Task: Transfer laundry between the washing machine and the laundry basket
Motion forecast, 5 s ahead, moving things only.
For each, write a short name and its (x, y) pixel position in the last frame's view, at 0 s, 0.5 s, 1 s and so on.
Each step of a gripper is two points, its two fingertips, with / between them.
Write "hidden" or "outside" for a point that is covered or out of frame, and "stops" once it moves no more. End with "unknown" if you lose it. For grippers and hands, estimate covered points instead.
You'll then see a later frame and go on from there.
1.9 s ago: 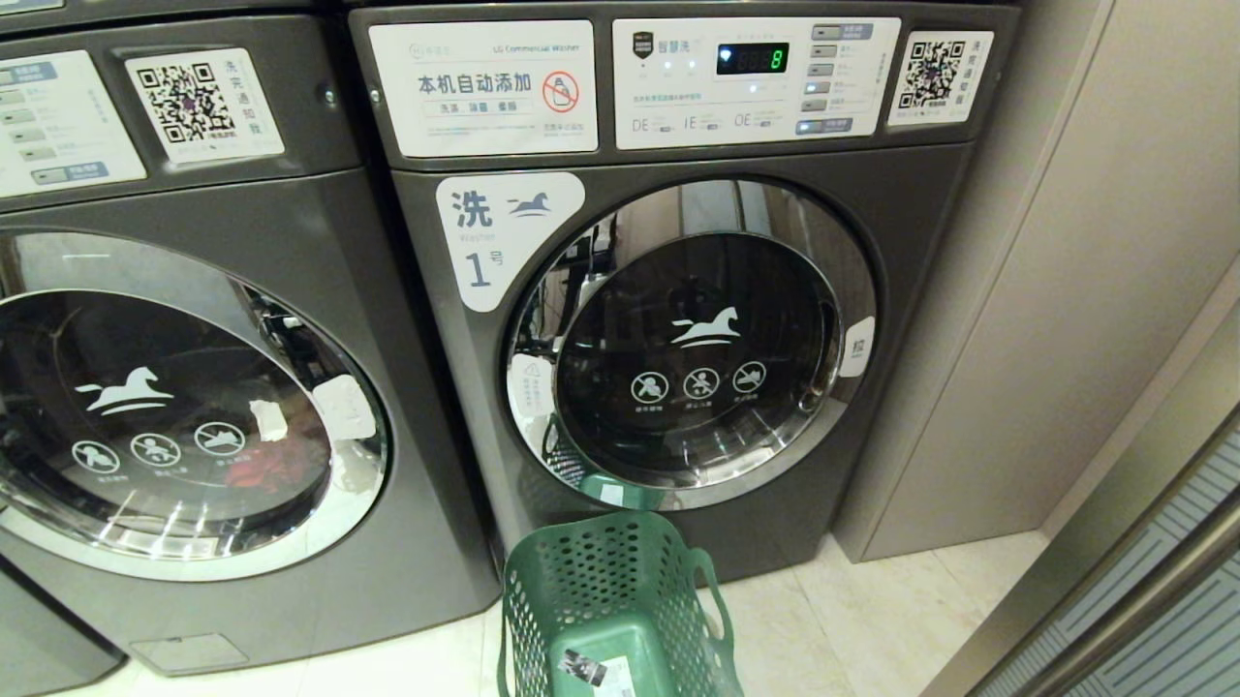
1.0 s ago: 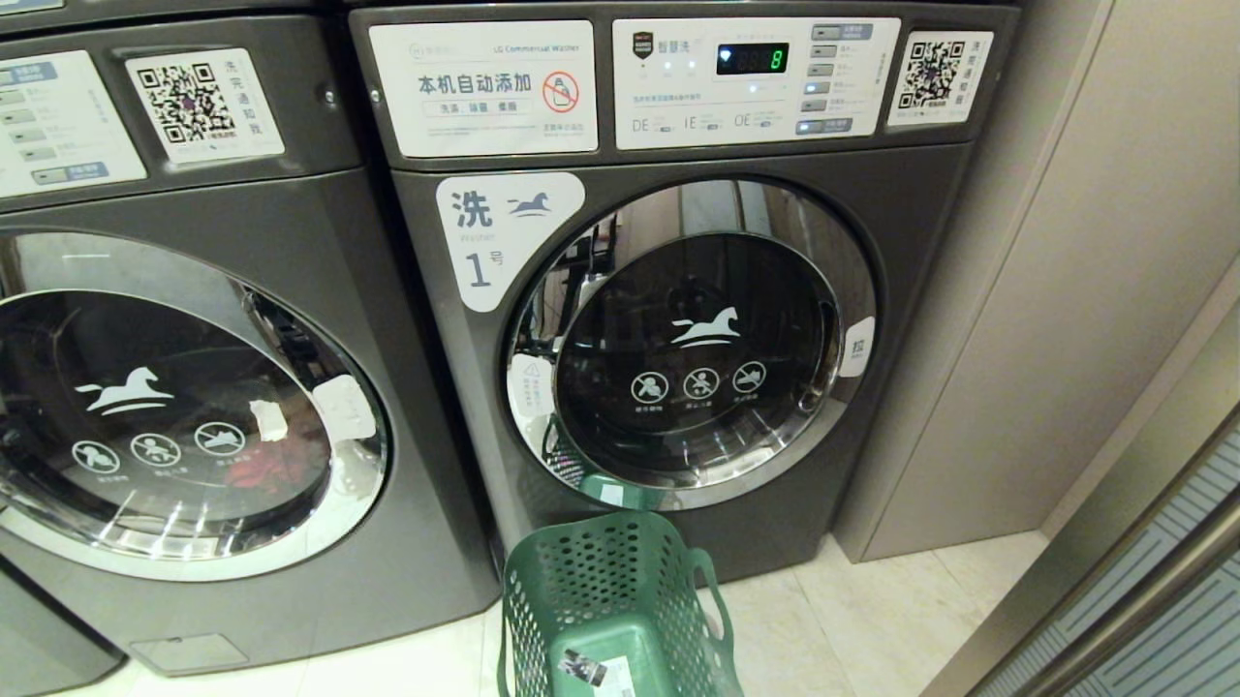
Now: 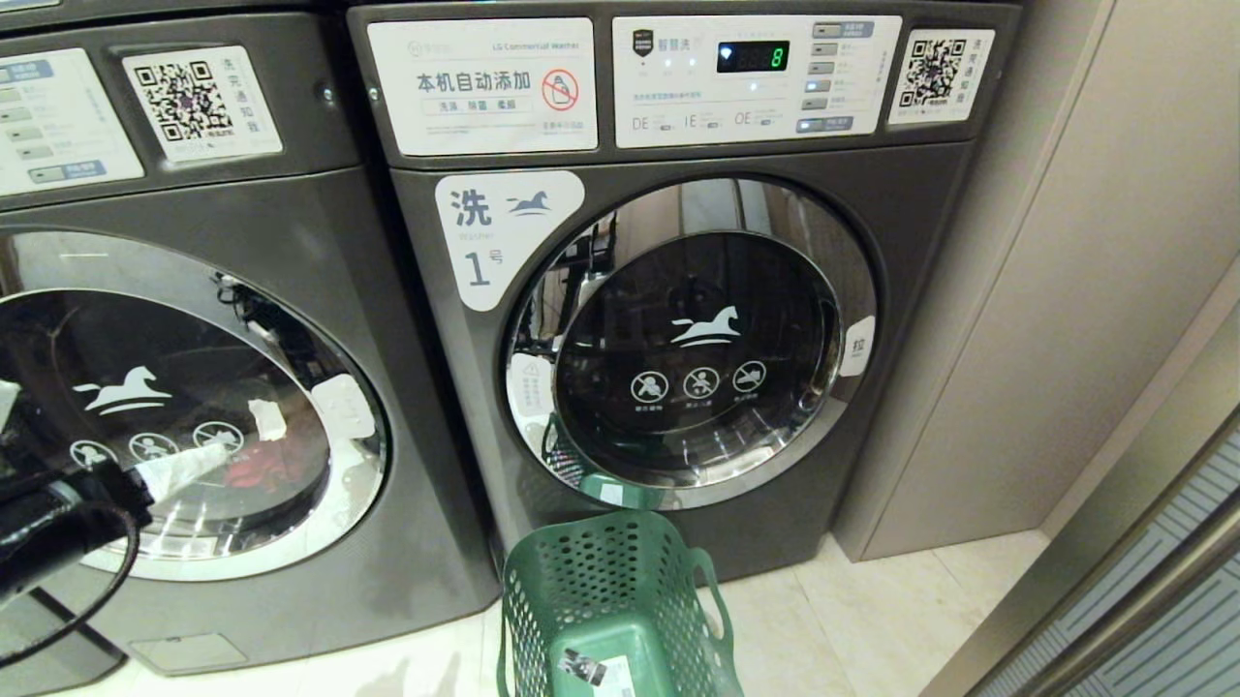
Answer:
left gripper: (232, 445)/(219, 440) (252, 441)/(203, 432) (320, 434)/(277, 414) (341, 432)/(295, 413) (347, 426)/(302, 409) (365, 419)/(315, 405) (373, 424)/(320, 410) (378, 425)/(323, 411) (381, 426)/(325, 412) (376, 439)/(318, 423) (362, 450)/(304, 432)

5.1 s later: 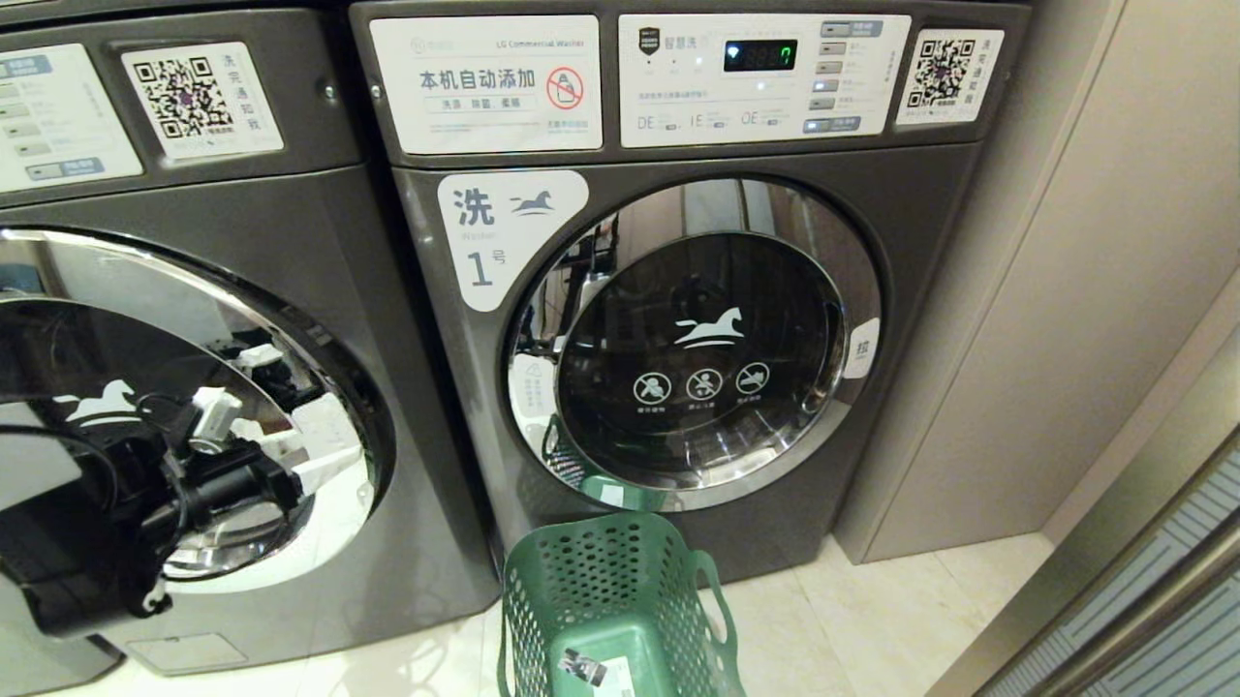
round glass washer door: (138, 414) (118, 430) (98, 445) (66, 507) (32, 576) hidden hidden hidden hidden hidden hidden
left gripper: (360, 451)/(302, 434) (233, 412)/(168, 396) (106, 373)/(34, 358) outside outside outside outside outside outside outside outside

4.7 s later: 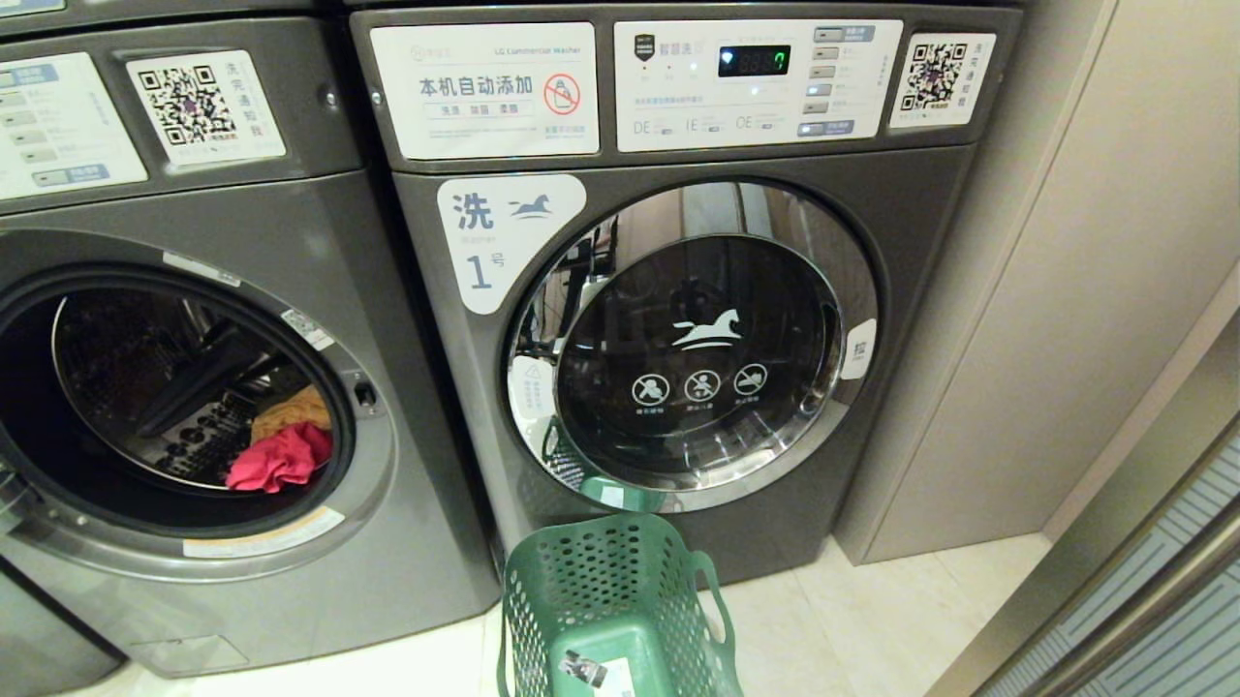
round glass washer door: hidden hidden hidden hidden hidden (4, 565) (7, 568) (12, 574) (18, 579) (30, 565) (43, 546)

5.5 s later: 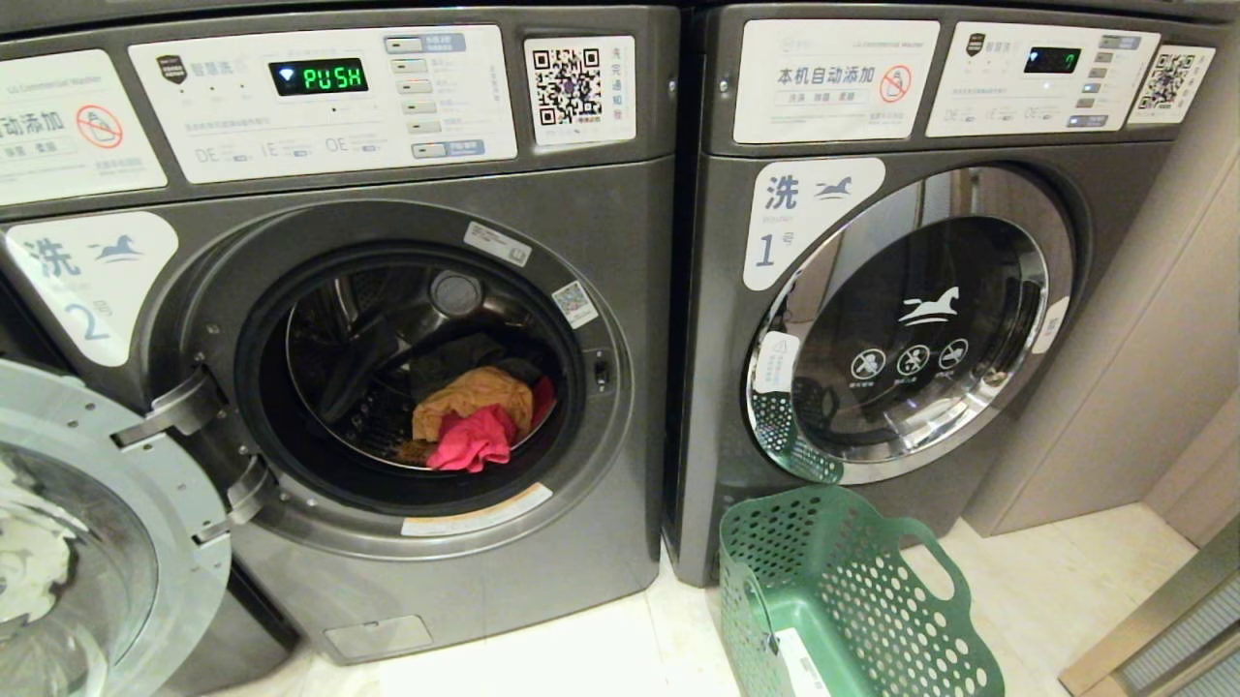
round glass washer door: (46, 544) (93, 506) (171, 440) (172, 441) (157, 434) (140, 424) (120, 413) (104, 407) (88, 401) stops

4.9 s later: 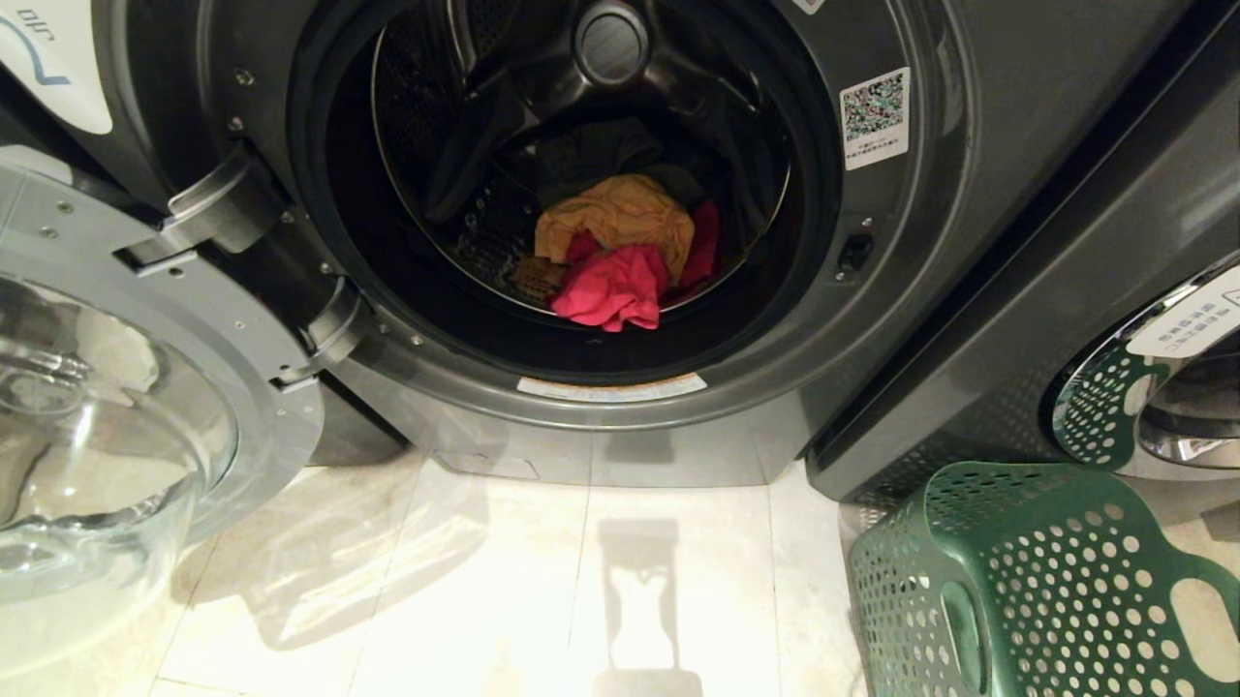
right gripper: outside (1009, 680)/(1011, 666) (789, 542)/(792, 530) (650, 463)/(657, 451) (620, 409)/(629, 399) (613, 359)/(624, 351) (608, 316)/(621, 311) (615, 322)/(629, 317) (622, 327)/(636, 324) stops

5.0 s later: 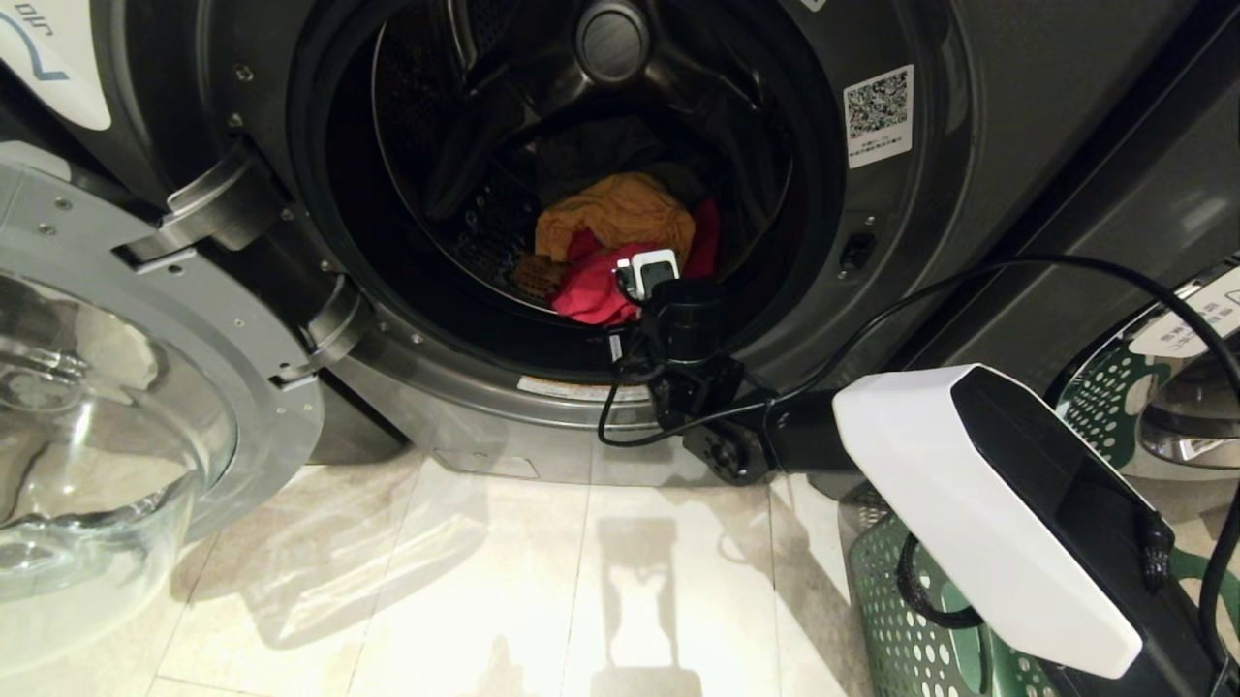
round glass washer door: (83, 397) (83, 397) (83, 397) (83, 397) (83, 397) (83, 397) (83, 397) (83, 397) (83, 397) (111, 400) (155, 395)
right gripper: (630, 323)/(643, 319) (614, 302)/(627, 297) (636, 329)/(647, 319) (800, 356)/(810, 345) outside outside outside outside outside outside outside

